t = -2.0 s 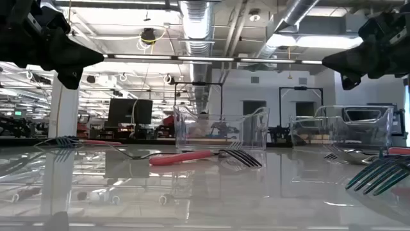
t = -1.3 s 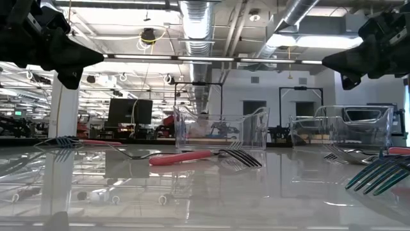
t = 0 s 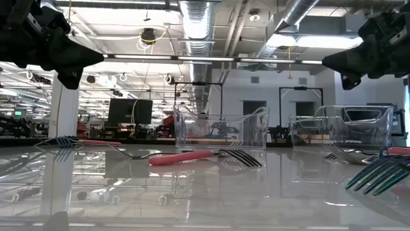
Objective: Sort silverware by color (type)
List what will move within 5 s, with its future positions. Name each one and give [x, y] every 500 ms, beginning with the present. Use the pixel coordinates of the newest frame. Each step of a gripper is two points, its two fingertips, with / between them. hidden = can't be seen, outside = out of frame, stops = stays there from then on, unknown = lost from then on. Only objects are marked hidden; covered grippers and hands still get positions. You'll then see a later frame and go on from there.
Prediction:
robot's left gripper: [100, 57]/[100, 57] [102, 59]/[102, 59] [106, 62]/[106, 62] [110, 28]/[110, 28] [137, 46]/[137, 46] [156, 53]/[155, 52] [182, 41]/[185, 39] [181, 44]/[185, 39] [181, 44]/[178, 34] [181, 45]/[179, 32] outside
robot's right gripper: [325, 63]/[323, 66] [325, 64]/[323, 66] [325, 63]/[323, 66] [321, 38]/[320, 41] [301, 59]/[301, 62] [321, 71]/[320, 73] [347, 126]/[330, 124] [361, 158]/[337, 153] [353, 162]/[343, 160] [275, 65]/[271, 70] outside

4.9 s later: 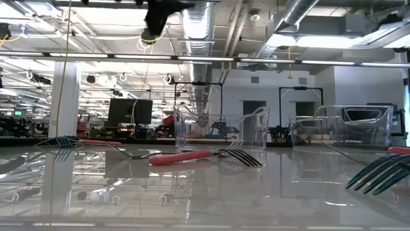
silver fork: hidden hidden hidden hidden hidden [231, 76] [232, 87] [229, 109] [223, 135] [221, 145] [221, 145]
robot's left gripper: outside outside outside outside outside [208, 68]/[208, 68] [225, 95]/[225, 95] [220, 106]/[220, 106] [217, 109]/[218, 108] [201, 84]/[203, 80] [175, 42]/[175, 34]
robot's right gripper: outside outside outside outside outside outside/[268, 15] outside/[285, 4] outside/[283, 11] outside/[285, 22] [322, 24]/[321, 45] [365, 119]/[363, 124]

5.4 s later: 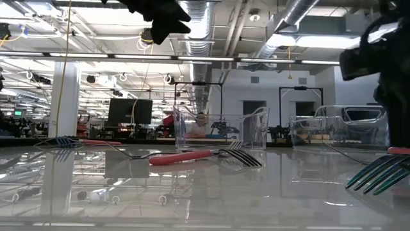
pink-handled fork: [404, 151] [402, 151] [402, 151] [400, 151] [399, 150] [363, 56] [342, 64] [326, 101] [320, 134] [322, 145] [322, 146]
robot's left gripper: [190, 30]/[190, 20] [189, 34]/[189, 24] [188, 30]/[187, 19] [188, 30]/[186, 20] [179, 37]/[176, 27] [176, 39]/[171, 29] [183, 39]/[183, 30] [181, 44]/[184, 34] [176, 46]/[179, 35] [140, 77]/[142, 73] [116, 107]/[120, 106]
robot's right gripper: [408, 152]/[396, 149] [401, 145]/[392, 146] outside outside outside [318, 55]/[328, 61] [316, 66]/[321, 67] [314, 101]/[318, 101] [312, 119]/[324, 118] [303, 82]/[318, 85] [293, 51]/[306, 60]

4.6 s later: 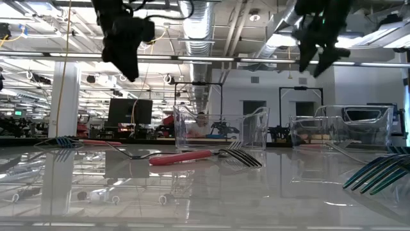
silver fork: [74, 145] [74, 145] [74, 145] [74, 145] [74, 145] [74, 145] [74, 145] [78, 139] [97, 112] [146, 88] [190, 79]
robot's left gripper: [133, 82]/[136, 79] [110, 113]/[114, 113] [108, 123]/[112, 123] [115, 122]/[117, 124] [104, 121]/[109, 124] [83, 142]/[87, 145] [73, 148]/[74, 149] [91, 135]/[91, 135] [121, 109]/[121, 109] [151, 86]/[151, 86] [207, 68]/[207, 68]
robot's right gripper: [299, 71]/[313, 77] [294, 52]/[307, 62] [297, 60]/[311, 71] [291, 54]/[303, 68] [291, 54]/[303, 68] [294, 50]/[305, 66] [292, 49]/[304, 65] stops

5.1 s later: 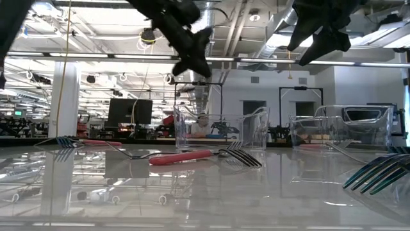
silver fork: [198, 82] [215, 141] [215, 145] stops
pink-handled fork: [204, 157] [204, 157] [204, 157] [204, 157] [204, 157] [204, 157] [204, 157] [200, 154] [180, 140] [197, 61] [211, 3]
dark metal fork: [158, 153] [158, 153] [158, 153] [158, 153] [158, 153] [158, 153] [158, 153] [157, 153] [156, 153] [151, 153] [148, 153]
robot's left gripper: [211, 77]/[211, 77] [214, 98]/[216, 97] [191, 60]/[195, 55] [140, 18]/[140, 6] [117, 45]/[108, 24] [142, 105]/[139, 92] [186, 154]/[194, 152] [186, 163]/[192, 164] [171, 173]/[172, 173] [214, 43]/[216, 40] [230, 4]/[231, 1]
robot's right gripper: [290, 49]/[301, 64] [292, 46]/[302, 62] [290, 49]/[298, 62] [291, 46]/[295, 59] [279, 23]/[291, 53] [399, 57]/[407, 79] outside outside outside [397, 93]/[393, 105] outside

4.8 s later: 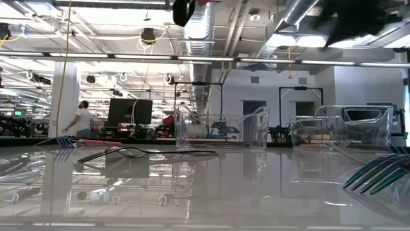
pink-handled fork: [205, 1] [219, 5] [231, 8] [231, 9] hidden [337, 97] [347, 130] [349, 146] stops
robot's left gripper: outside [228, 7]/[230, 4] [227, 10]/[228, 7] [225, 12]/[227, 8] [181, 41]/[186, 30] [177, 36]/[183, 23] [173, 32]/[179, 18] [164, 36]/[169, 23] [164, 40]/[168, 29] [167, 43]/[171, 33] [167, 43]/[171, 32]
robot's right gripper: [313, 22]/[320, 45] outside outside/[252, 2] [246, 1]/[247, 2] [311, 40]/[311, 40] [326, 84]/[326, 84] [327, 96]/[332, 93] [318, 79]/[330, 80] [311, 38]/[317, 51] [309, 39]/[310, 57] [330, 40]/[323, 61]

